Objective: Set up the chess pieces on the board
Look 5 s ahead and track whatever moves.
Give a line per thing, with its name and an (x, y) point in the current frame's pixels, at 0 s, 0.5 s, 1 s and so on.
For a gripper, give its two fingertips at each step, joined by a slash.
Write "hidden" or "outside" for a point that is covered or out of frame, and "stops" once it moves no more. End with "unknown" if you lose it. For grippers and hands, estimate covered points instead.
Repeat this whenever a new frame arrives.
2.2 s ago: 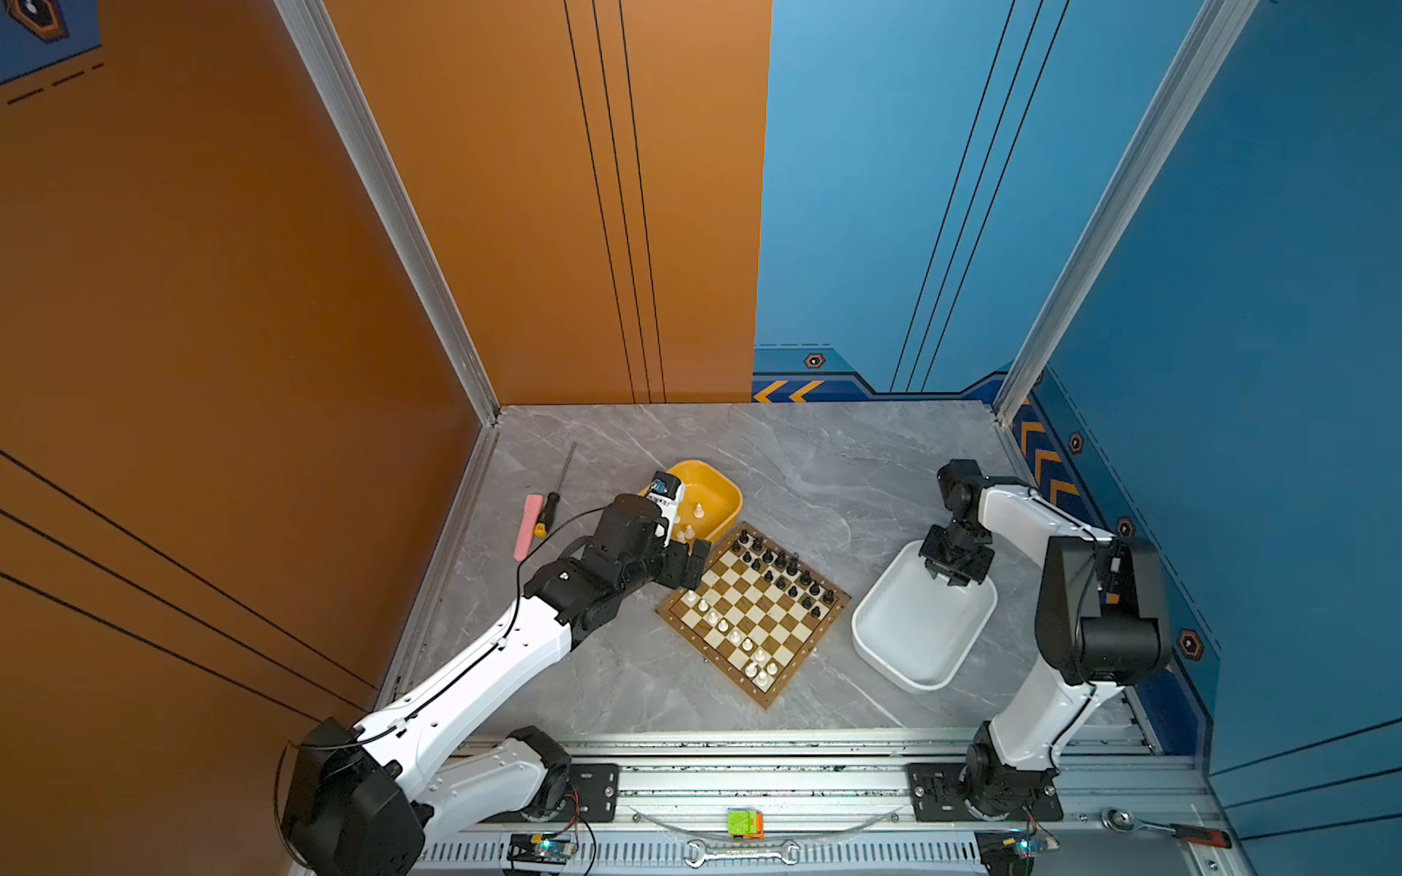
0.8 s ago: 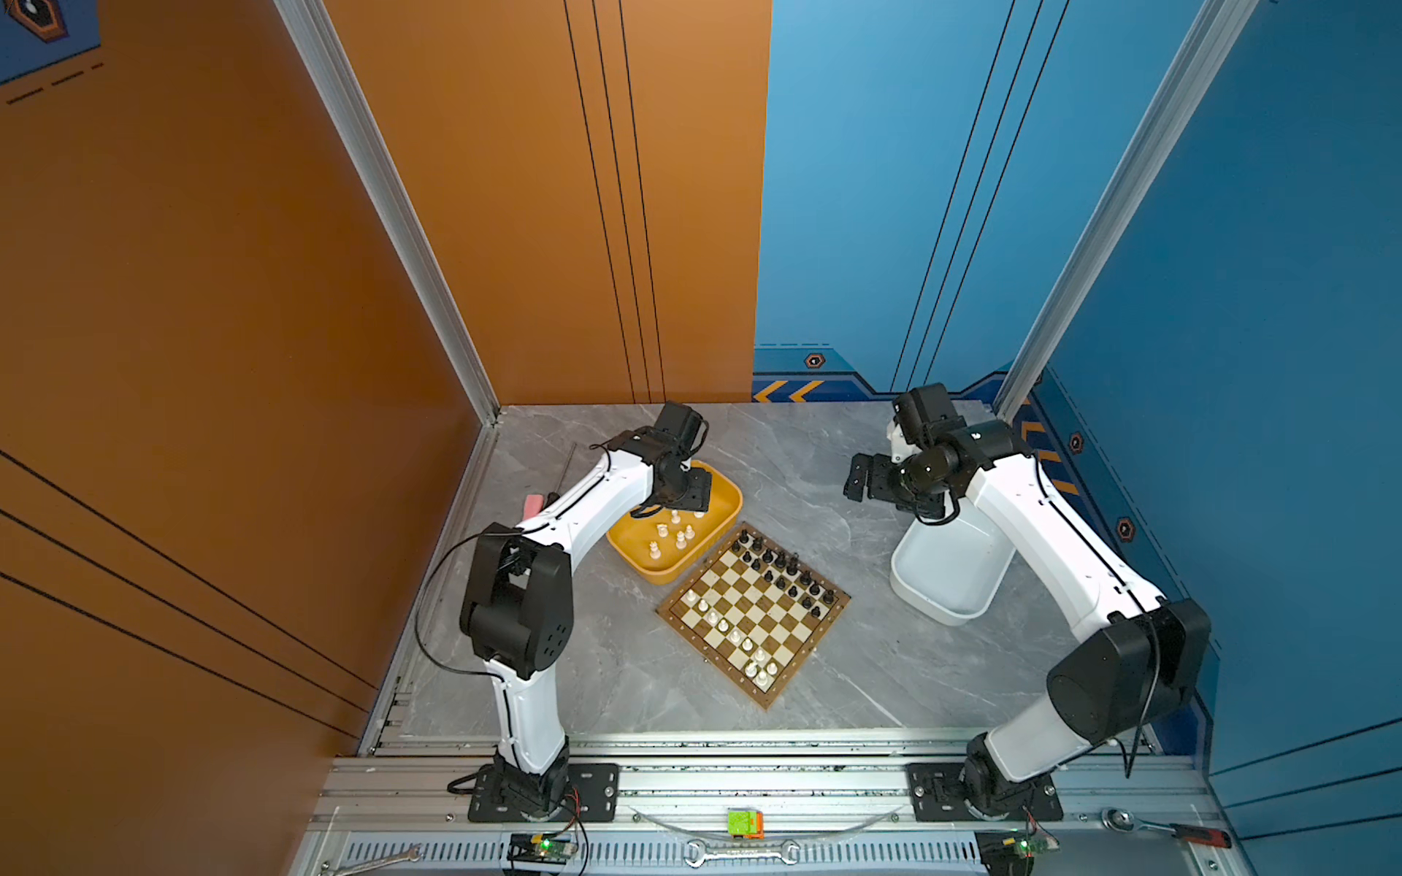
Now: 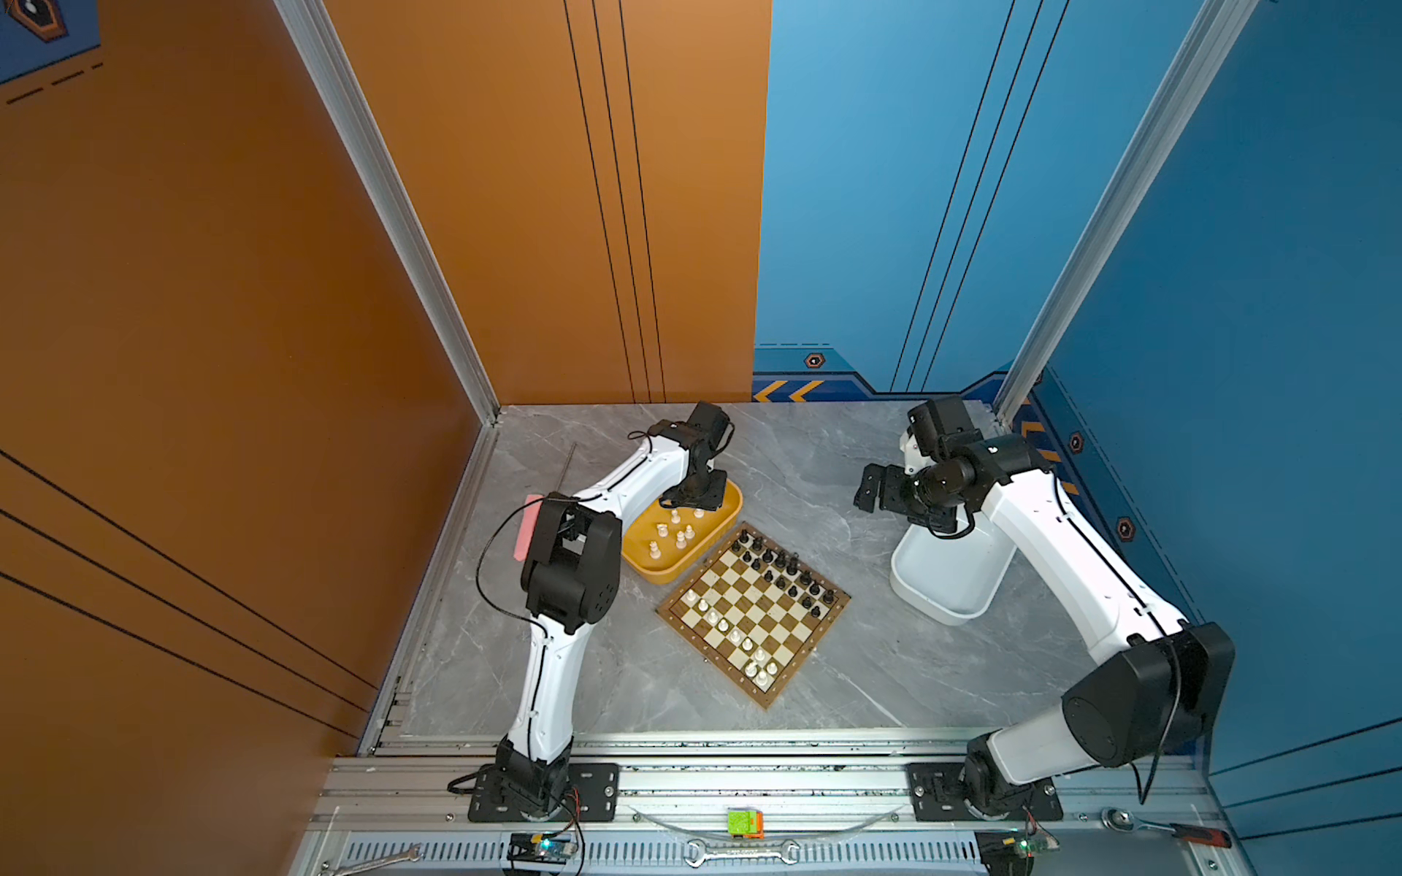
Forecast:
robot's left gripper: (693, 502)/(711, 504) (693, 501)/(706, 502) (693, 503)/(703, 504) (694, 505)/(702, 506) (696, 507)/(699, 508) (698, 487)/(701, 487) (693, 522)/(697, 523) (672, 575)/(676, 575) (675, 593)/(679, 594) (685, 607)/(689, 607) (691, 612)/(696, 613)

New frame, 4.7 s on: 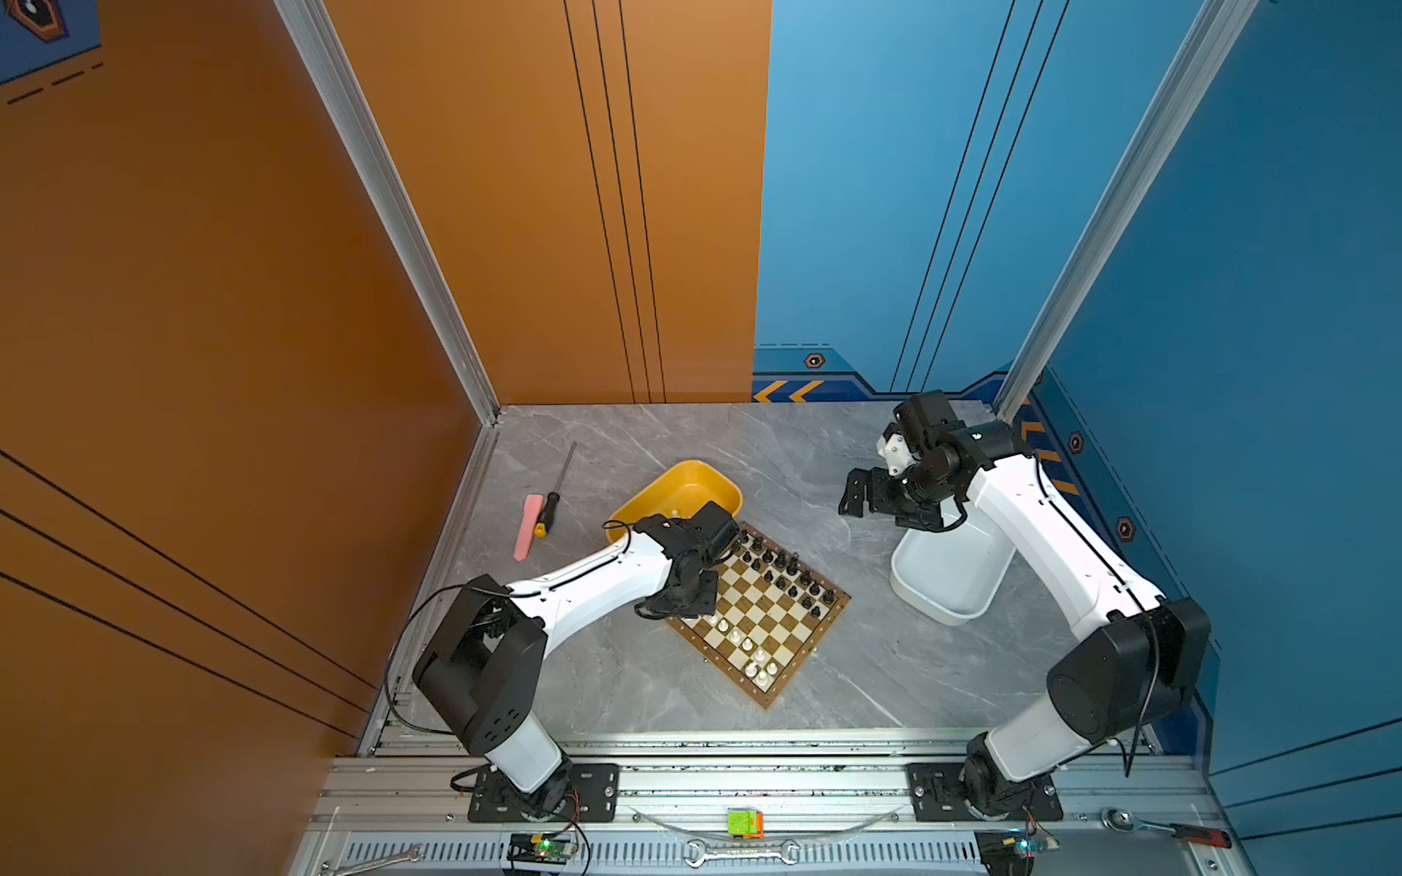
robot's left gripper: (686, 609)/(691, 609) (693, 613)/(697, 614) (697, 619)/(702, 620) (693, 618)/(710, 620) (688, 594)/(706, 595) (654, 529)/(672, 528) (645, 531)/(661, 530) (649, 533)/(663, 533) stops

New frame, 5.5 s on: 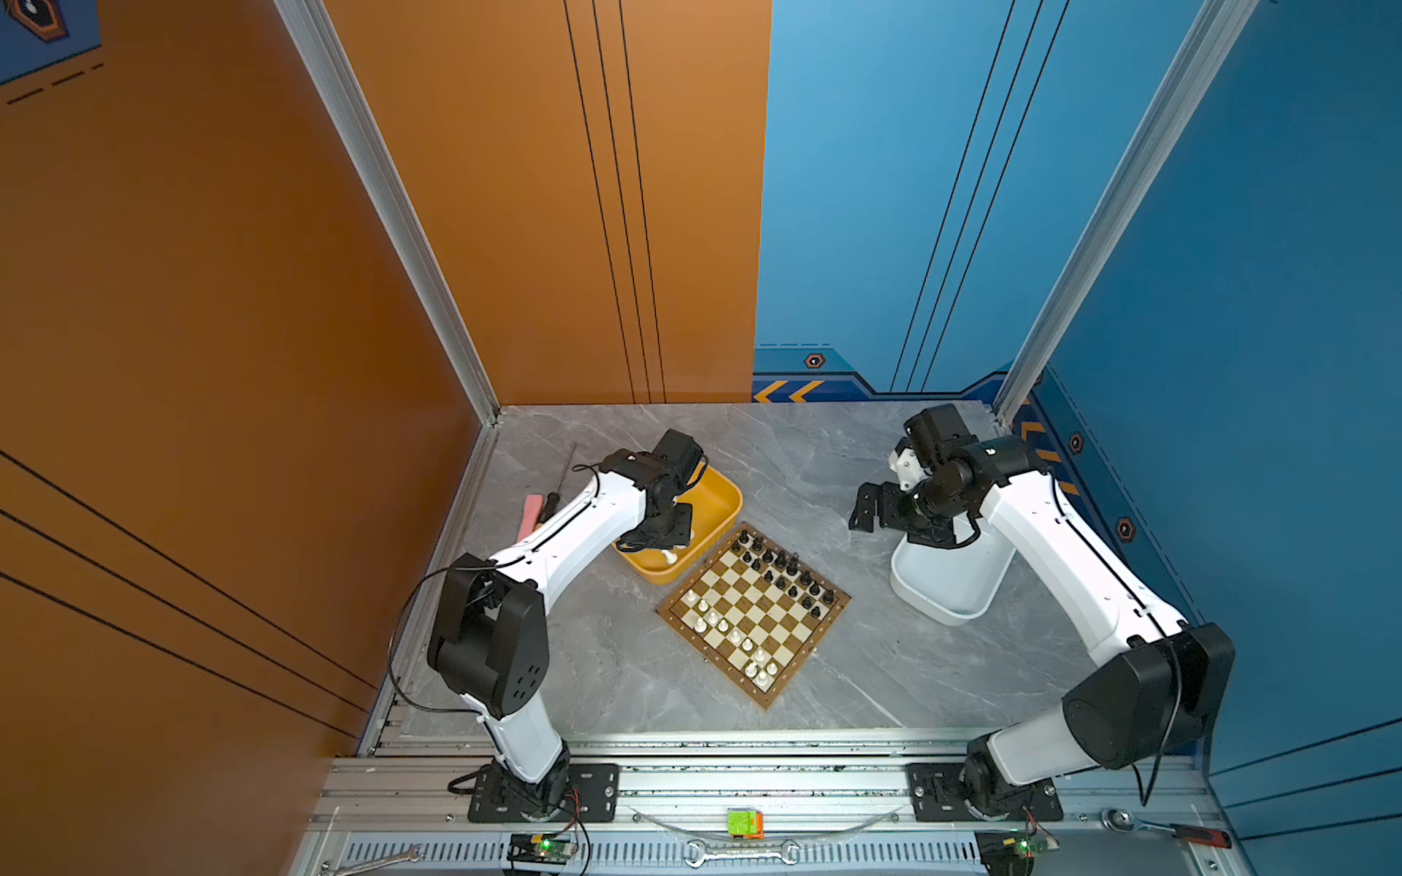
white chess piece: (668, 554) hidden hidden (719, 510) hidden hidden (716, 504) hidden hidden (703, 502) (697, 465)
robot's left gripper: (661, 540)/(664, 540) (649, 528)/(652, 528) (651, 536)/(653, 536) (648, 531)/(652, 531) (670, 485)/(681, 487) (694, 491)/(707, 493) (703, 489)/(717, 491) (707, 499)/(720, 500) (710, 502)/(718, 503) (707, 499)/(716, 499) (699, 452)/(707, 450)
robot's right gripper: (851, 525)/(907, 538) (852, 526)/(907, 538) (860, 523)/(917, 537) (863, 522)/(920, 536) (858, 512)/(914, 526) (853, 500)/(909, 514) (854, 498)/(910, 513) (853, 496)/(909, 512) (856, 497)/(912, 513) (850, 499)/(907, 513) (811, 511)/(836, 517)

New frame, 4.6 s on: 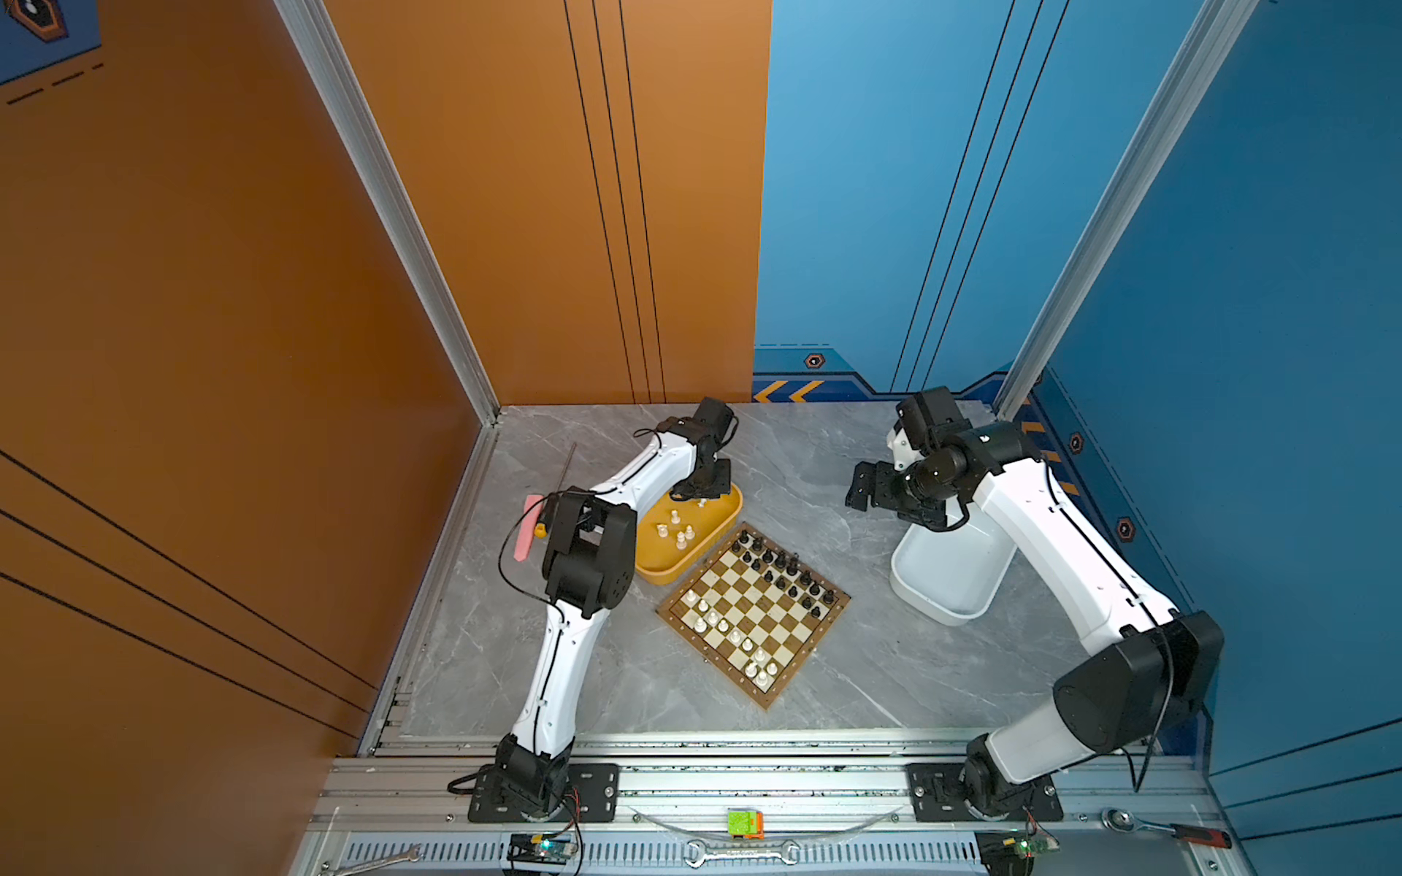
white chess piece: (703, 502) (698, 461) (711, 453) (718, 447) (722, 437) (726, 434) (728, 434) (729, 434) stops
robot's left gripper: (705, 492)/(713, 491) (703, 449)/(711, 447) (713, 439)/(721, 435) (719, 434)/(727, 429) (720, 422)/(727, 417) (725, 419)/(733, 414) (729, 420)/(737, 415) (726, 422)/(734, 417) (727, 426)/(734, 420) (726, 427)/(734, 422) (730, 425)/(744, 415)
robot's right gripper: (848, 502)/(900, 516) (796, 504)/(818, 508) (749, 450)/(759, 461) (730, 425)/(733, 436) (731, 428)/(733, 438) (728, 435)/(731, 445) (726, 433)/(727, 442) (725, 434)/(727, 443) (723, 436)/(725, 442) (722, 438)/(724, 442) (730, 448)/(732, 452)

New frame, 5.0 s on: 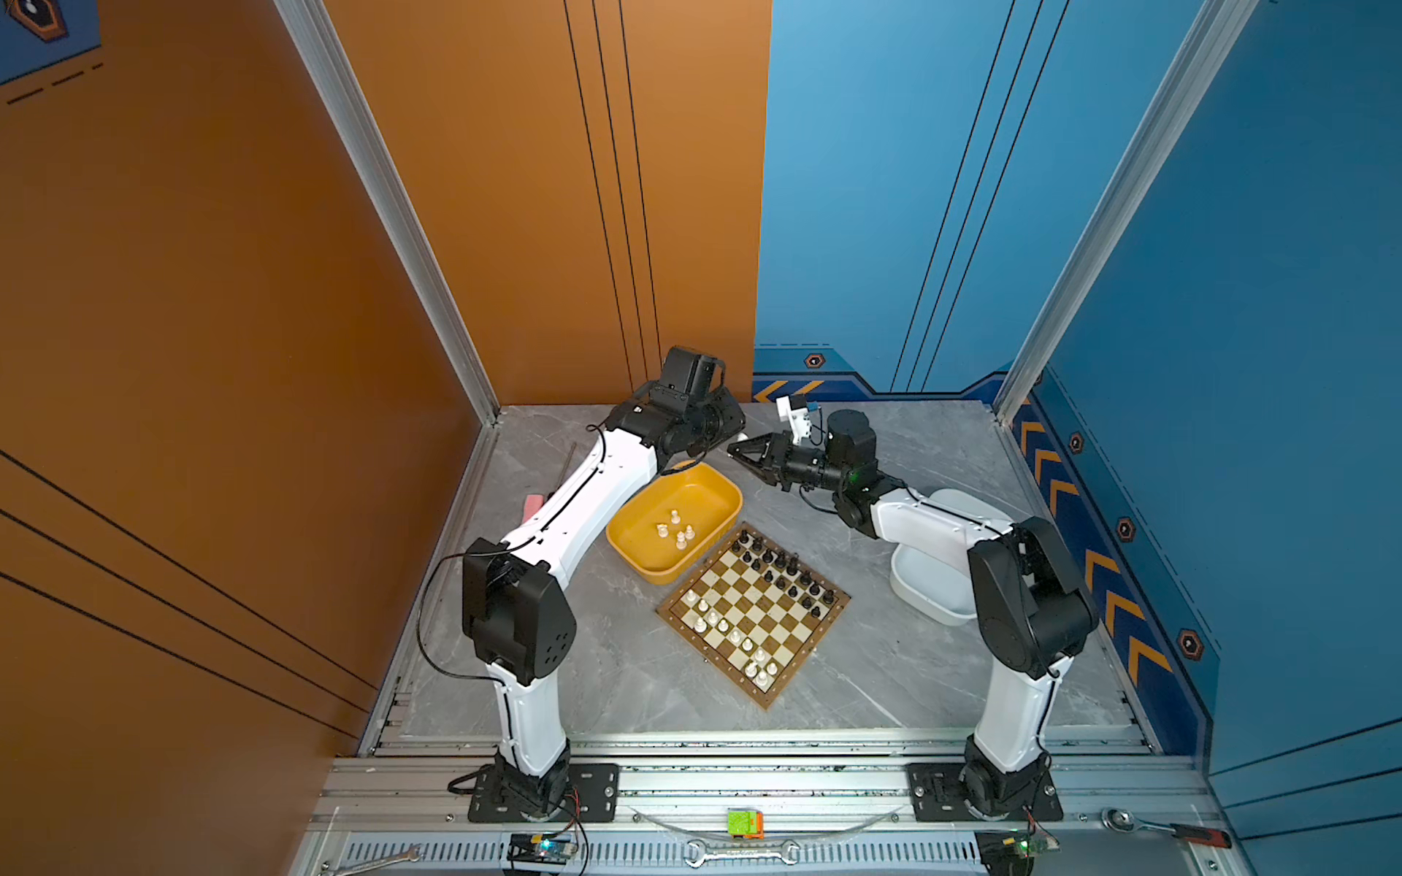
white chess piece: (740, 436) (749, 447) (697, 484) (666, 506) (666, 507) hidden hidden hidden hidden hidden hidden
robot's left gripper: (730, 425)/(744, 415) (732, 431)/(747, 420) (712, 451)/(726, 440) (674, 454)/(687, 443) (665, 492)/(678, 485) (662, 515)/(675, 510) (659, 529)/(672, 525) stops
robot's right gripper: (730, 448)/(732, 452) (738, 460)/(742, 464) (741, 461)/(746, 465) (747, 455)/(756, 463) (758, 459)/(781, 473) (776, 466)/(807, 482) (786, 471)/(818, 487) (797, 470)/(828, 487) stops

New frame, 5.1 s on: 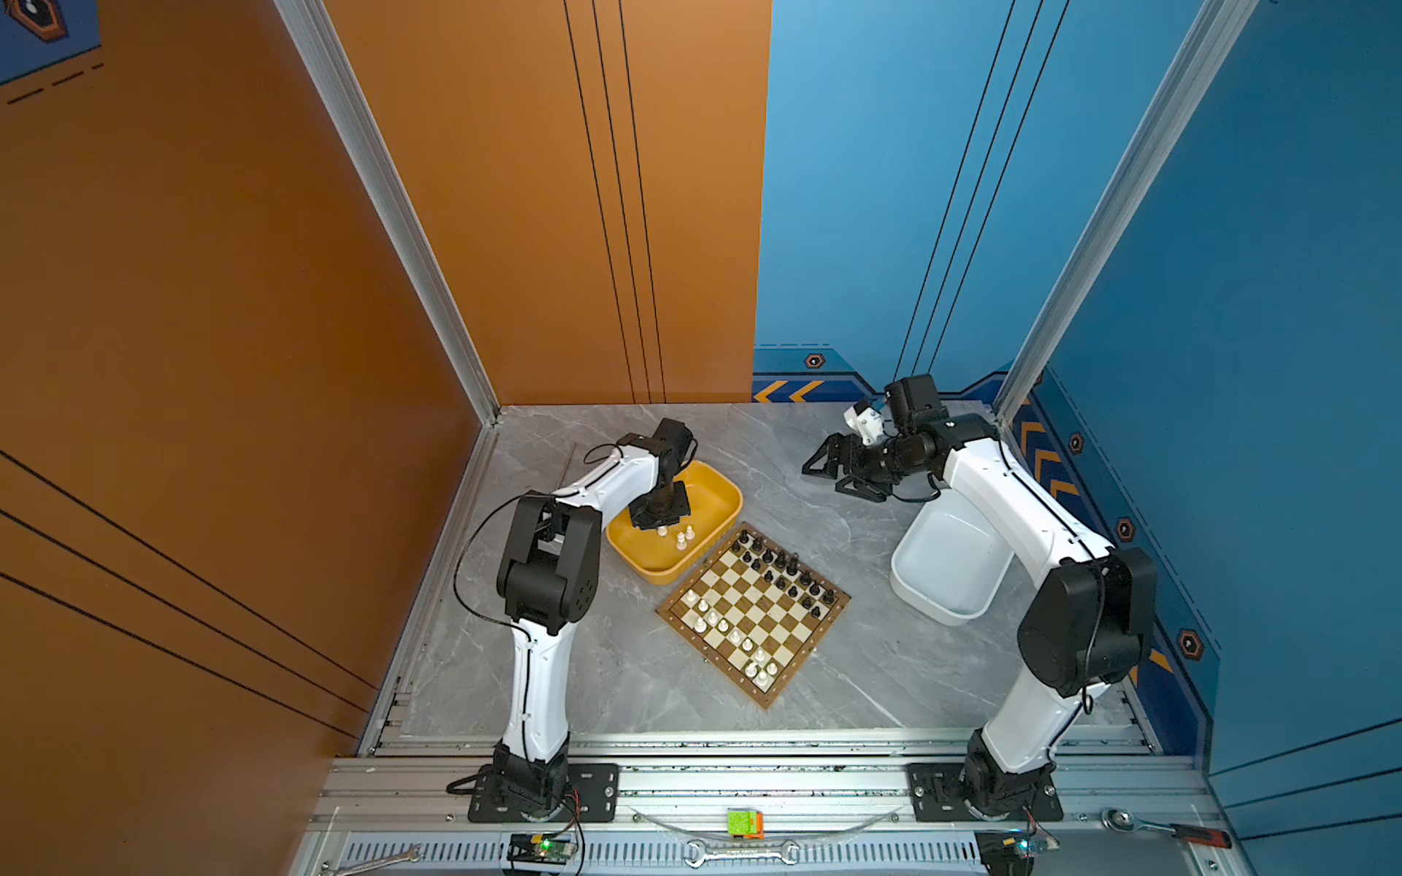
white chess piece: (662, 530) (662, 523) hidden hidden hidden hidden hidden hidden hidden (690, 600) (690, 600)
robot's left gripper: (659, 525)/(667, 523) (658, 520)/(667, 518) (657, 519)/(666, 517) (663, 560)/(673, 557) (677, 595)/(687, 594) (682, 604)/(691, 602) (687, 610)/(697, 609) (686, 612)/(700, 610) (684, 604)/(703, 601) (654, 573)/(676, 569) (651, 522)/(669, 519)
robot's right gripper: (804, 470)/(836, 487) (801, 471)/(833, 488) (792, 483)/(825, 497) (798, 498)/(831, 511) (802, 504)/(836, 518) (806, 508)/(840, 521) (817, 508)/(852, 523) (818, 510)/(853, 524) (819, 509)/(855, 524) (818, 503)/(853, 517) (814, 492)/(848, 507)

